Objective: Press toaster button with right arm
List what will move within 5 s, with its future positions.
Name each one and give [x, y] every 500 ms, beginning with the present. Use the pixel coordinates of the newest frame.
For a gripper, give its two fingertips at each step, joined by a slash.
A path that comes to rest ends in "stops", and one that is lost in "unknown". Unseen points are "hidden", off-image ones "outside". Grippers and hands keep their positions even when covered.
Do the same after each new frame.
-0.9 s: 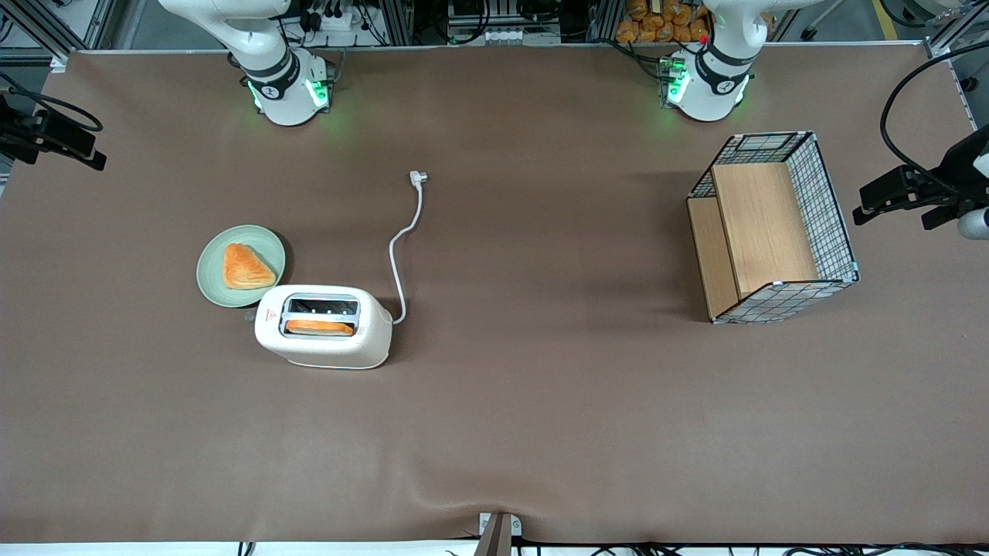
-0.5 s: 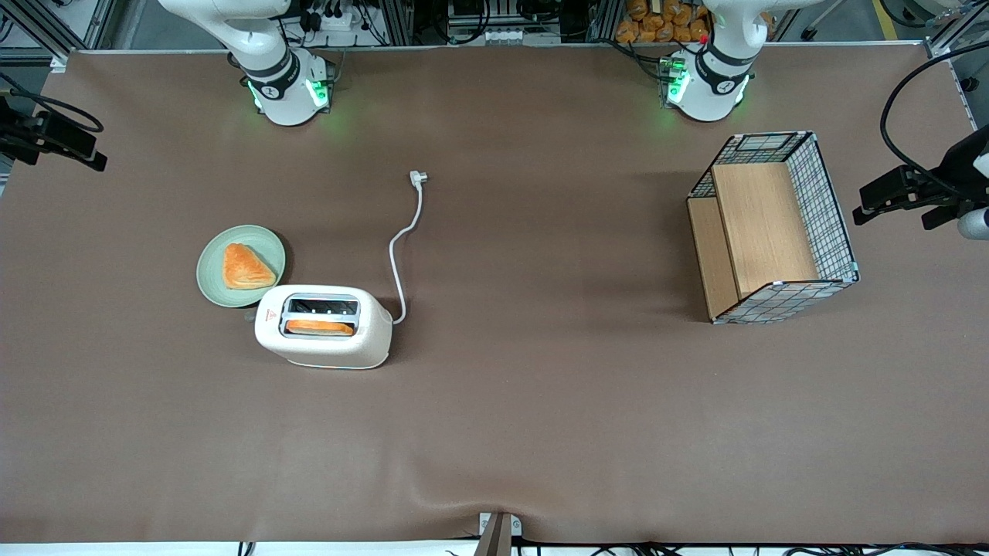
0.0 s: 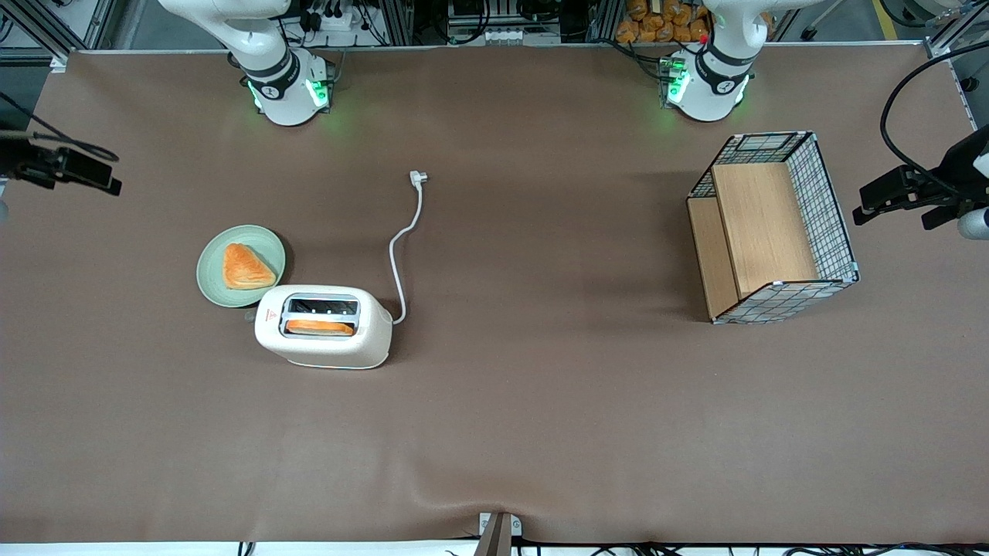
gripper: [57, 184]/[116, 190] [90, 219]/[138, 226] [143, 257]/[176, 260] [208, 282]/[209, 282] [227, 297]/[228, 297] [257, 310]/[257, 310] [257, 312]/[257, 312] [263, 315]/[263, 315] stops

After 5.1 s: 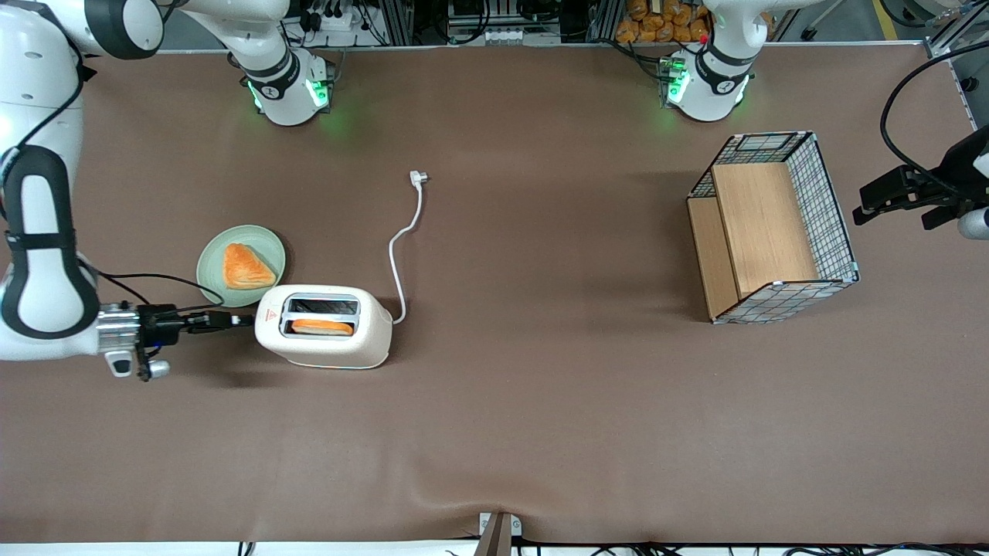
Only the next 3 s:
gripper: [255, 319]/[255, 319] [188, 314]/[198, 310] [79, 288]/[124, 274] [26, 229]/[81, 221] [41, 190]/[99, 188] stops

